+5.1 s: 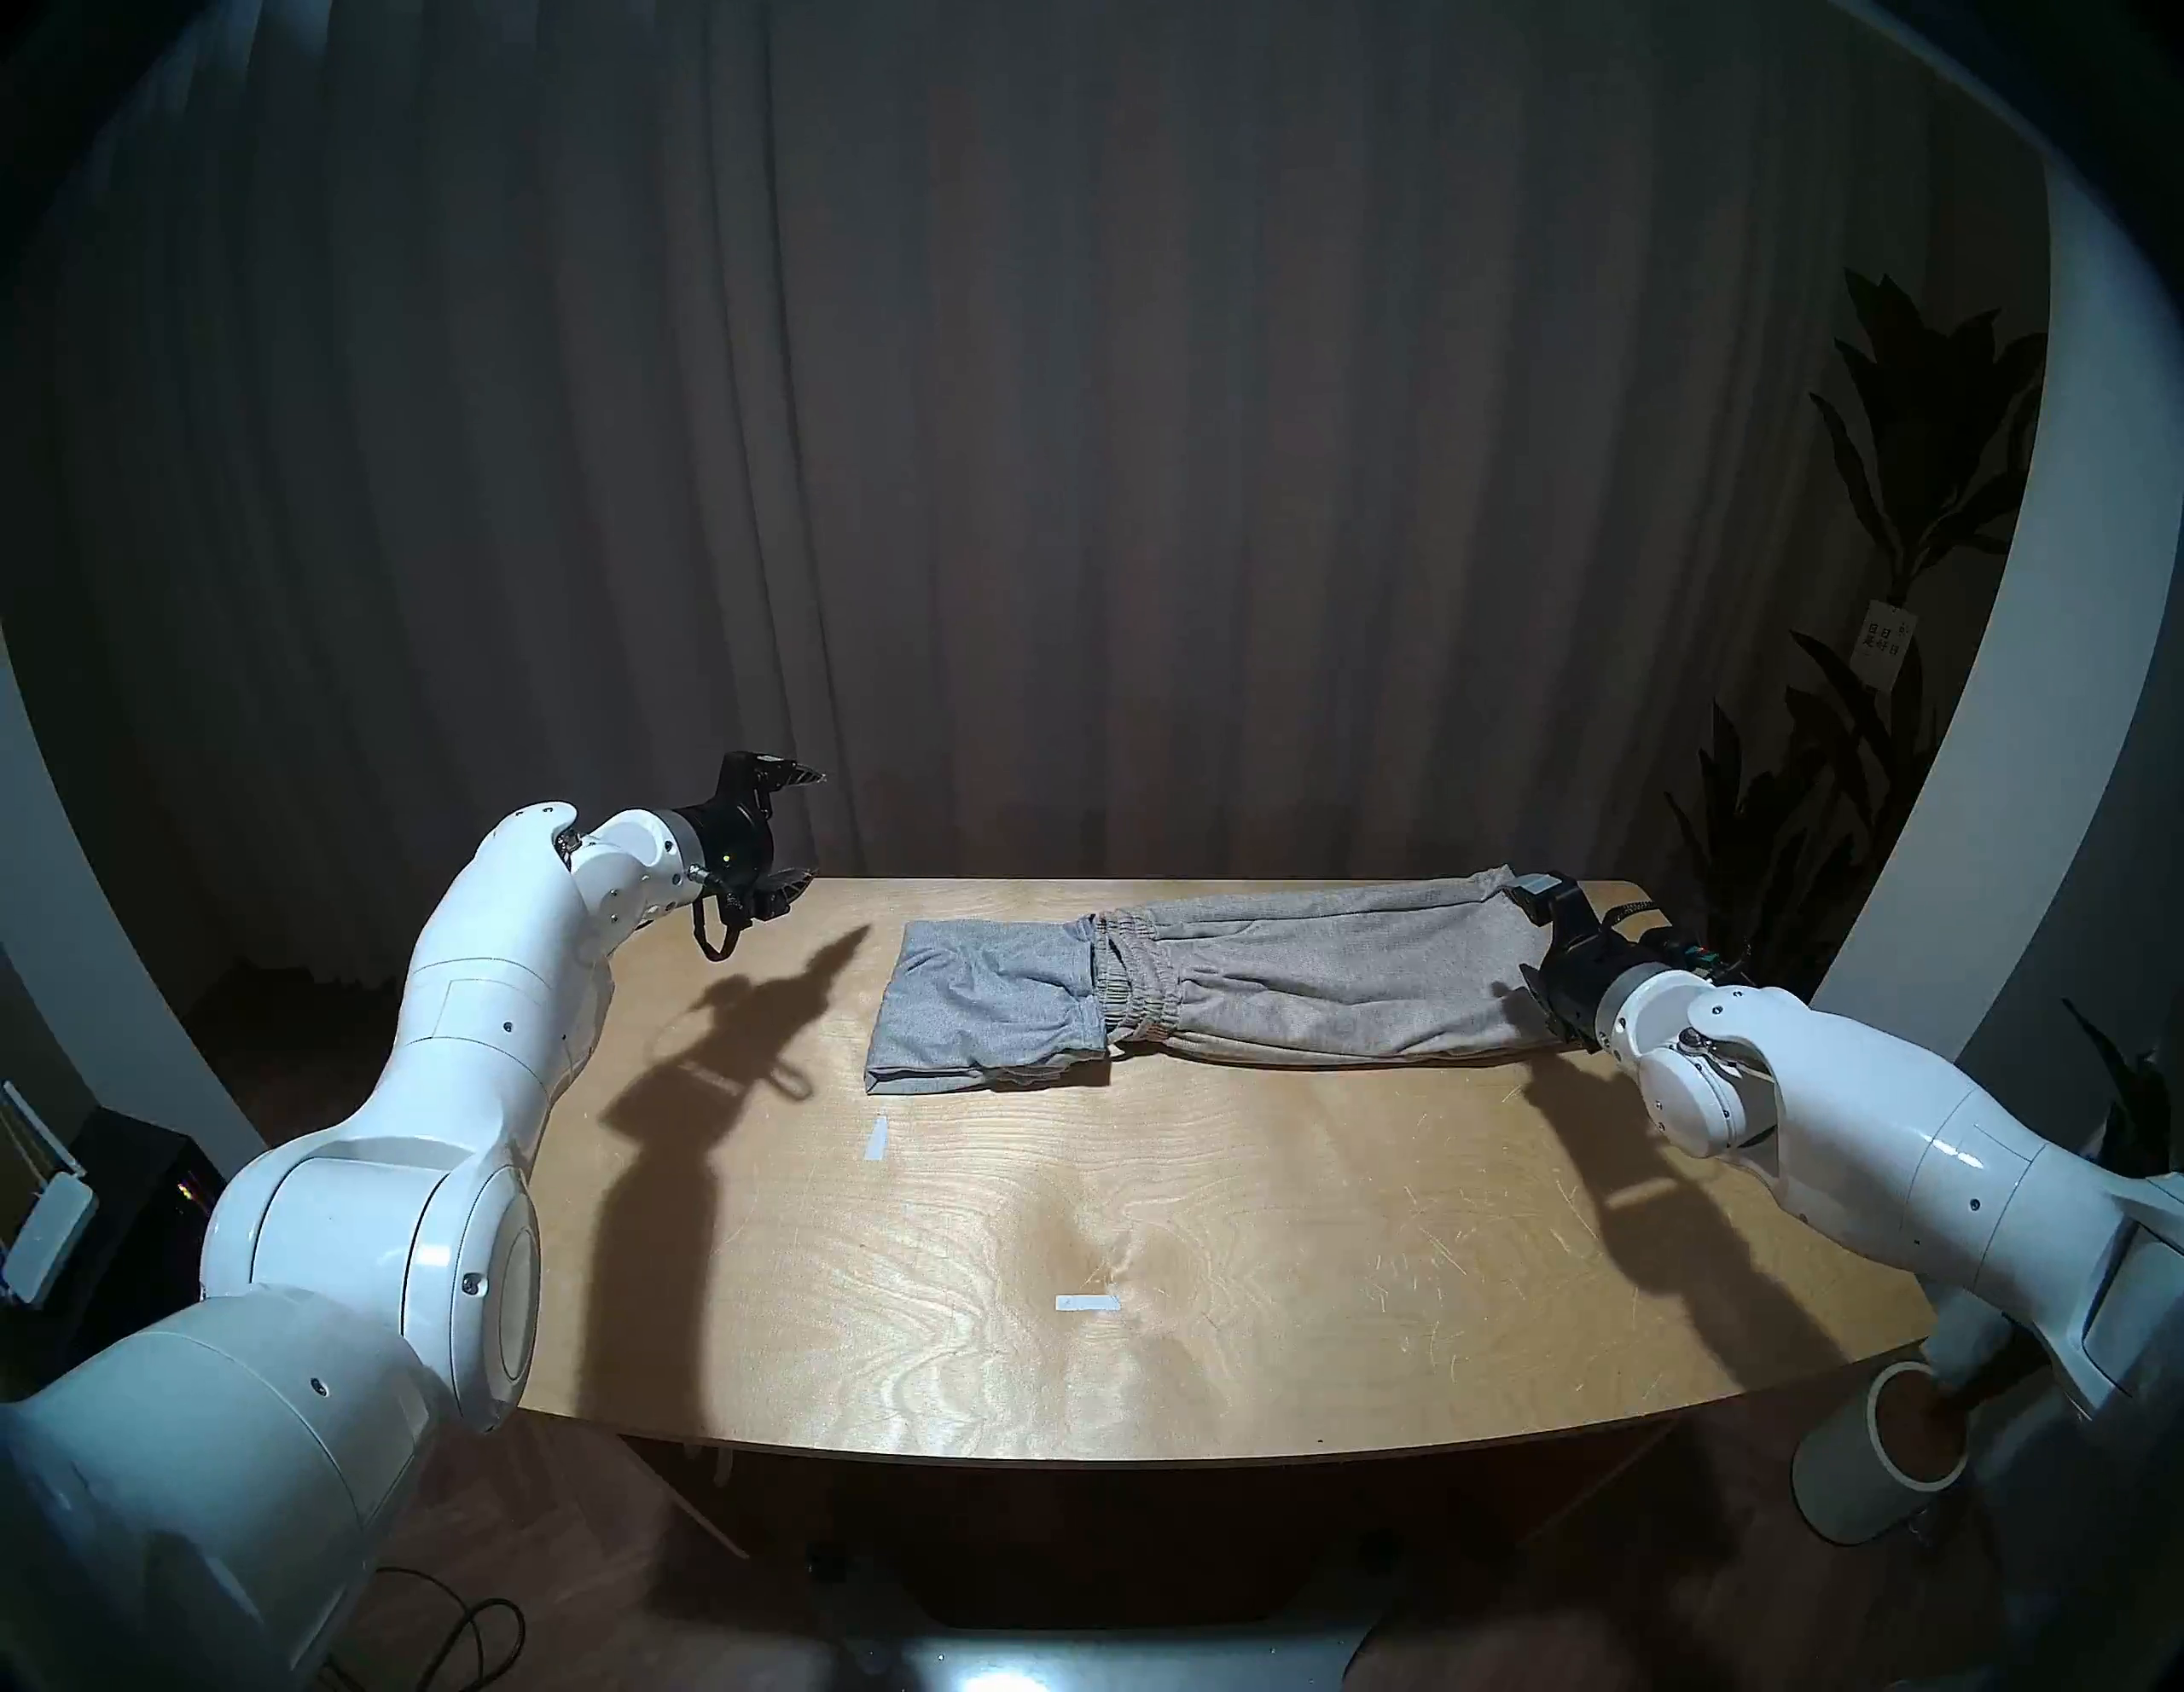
robot's left gripper: (818, 860)/(822, 780) (862, 857)/(865, 775) (903, 859)/(905, 777) (926, 872)/(927, 789) (947, 887)/(948, 805) (962, 859)/(961, 775) (976, 892)/(977, 809) (990, 894)/(992, 811) (994, 916)/(995, 830) (986, 945)/(990, 857) (1000, 992)/(1009, 903)
robot's right gripper: (1519, 962)/(1502, 887) (1545, 1025)/(1525, 949) (1617, 1058)/(1593, 981) (1672, 1096)/(1648, 1016) (1696, 1100)/(1678, 1018) (1694, 1075)/(1685, 990) (1694, 1072)/(1694, 985) (1695, 1069)/(1702, 983) (1694, 1055)/(1705, 970) (1696, 1035)/(1711, 952) (1704, 1003)/(1724, 924)

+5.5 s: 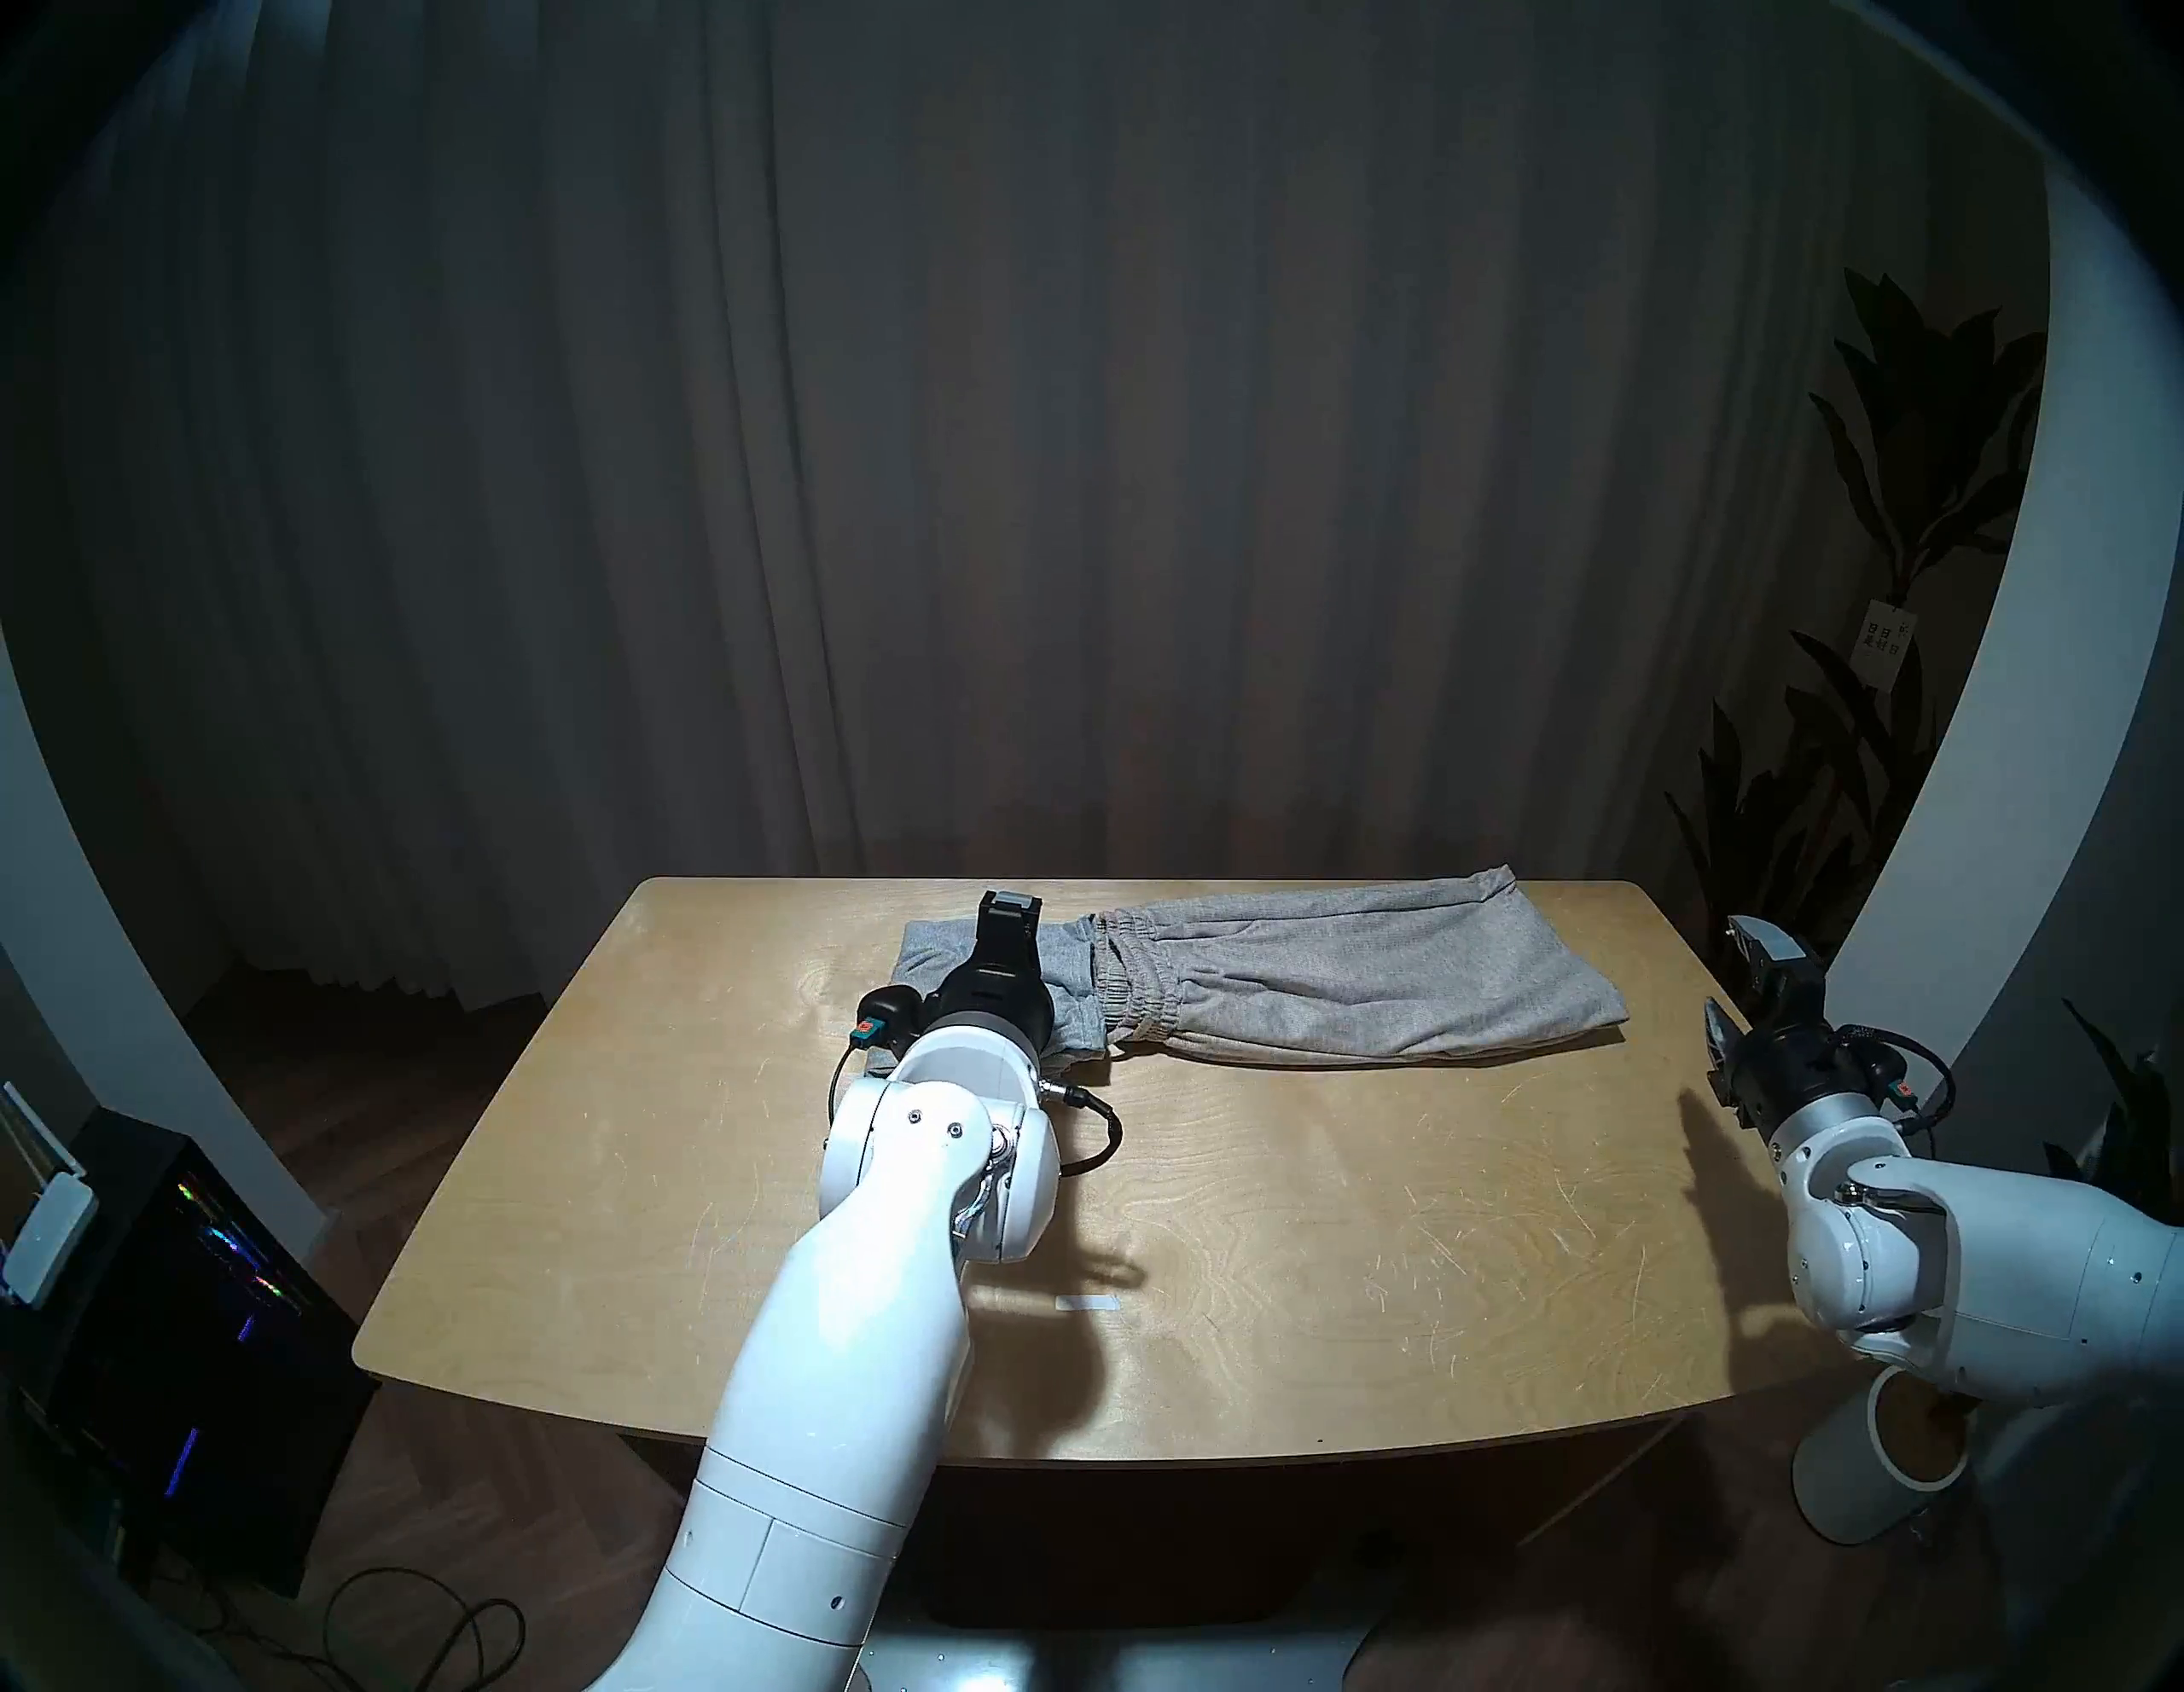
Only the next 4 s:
robot's left gripper: (1013, 993)/(1025, 904) (980, 1000)/(991, 911) (973, 1006)/(984, 917) (993, 1016)/(1002, 927) (1042, 1033)/(1053, 943) stops
robot's right gripper: (1707, 993)/(1730, 917) (1725, 1007)/(1750, 928) (1688, 1026)/(1713, 948) (1648, 1025)/(1658, 948) (1602, 1042)/(1603, 965) (1587, 1023)/(1583, 950) (1584, 1042)/(1571, 967) (1619, 1046)/(1603, 971) (1609, 1032)/(1587, 959)

